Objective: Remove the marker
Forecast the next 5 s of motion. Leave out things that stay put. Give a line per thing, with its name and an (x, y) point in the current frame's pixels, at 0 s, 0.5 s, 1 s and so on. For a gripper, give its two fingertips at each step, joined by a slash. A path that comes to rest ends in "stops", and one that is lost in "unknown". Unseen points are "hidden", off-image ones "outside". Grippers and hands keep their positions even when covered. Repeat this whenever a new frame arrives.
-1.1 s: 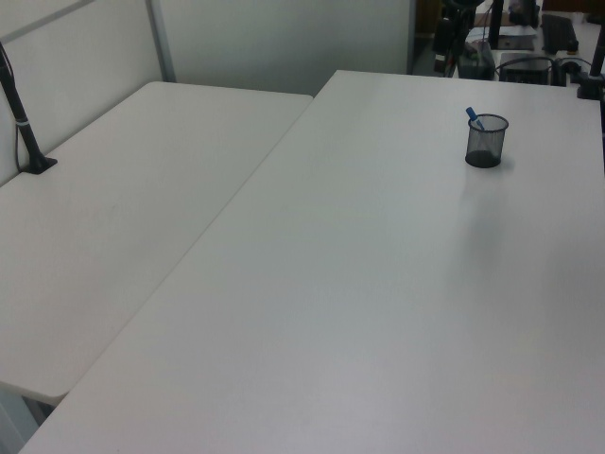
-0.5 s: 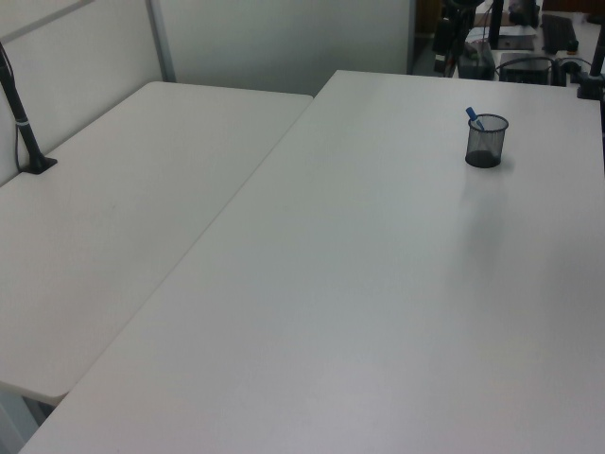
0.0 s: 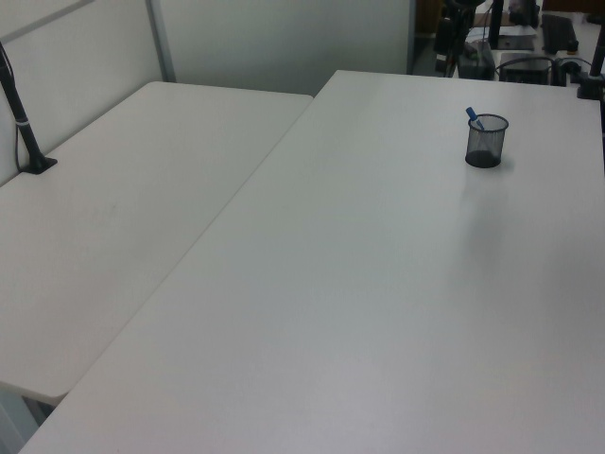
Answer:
blue and white marker: (482, 134) (482, 134) (482, 134) (482, 134) (482, 134) (484, 132) (483, 111) (477, 81) (460, 110) (438, 180) (424, 215)
gripper: (455, 55)/(439, 71) (468, 43)/(464, 63) (476, 57)/(471, 79) (473, 81)/(467, 104) (470, 100)/(466, 115) (469, 109)/(467, 116) (469, 96)/(468, 100) (469, 34)/(467, 37) (443, 75)/(440, 77) (413, 166)/(411, 169) (396, 197)/(394, 201)

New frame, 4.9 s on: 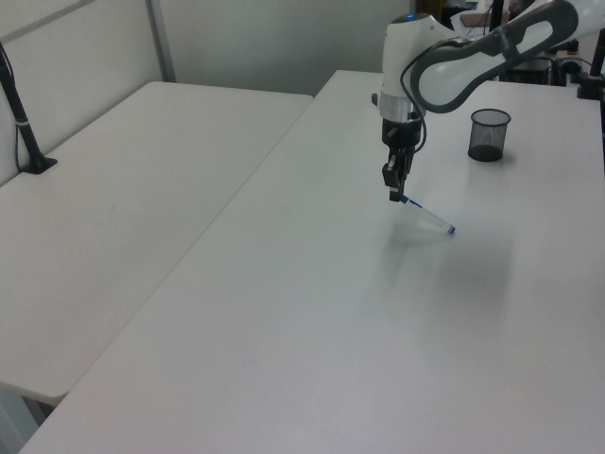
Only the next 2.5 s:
blue and white marker: (425, 213) (417, 227) (418, 226) (418, 225) (416, 230) (419, 224)
gripper: (397, 195)/(395, 198) (397, 191)/(387, 203) (407, 149)/(391, 165) (448, 81)/(430, 93) (477, 37)/(457, 49) (472, 41)/(452, 55)

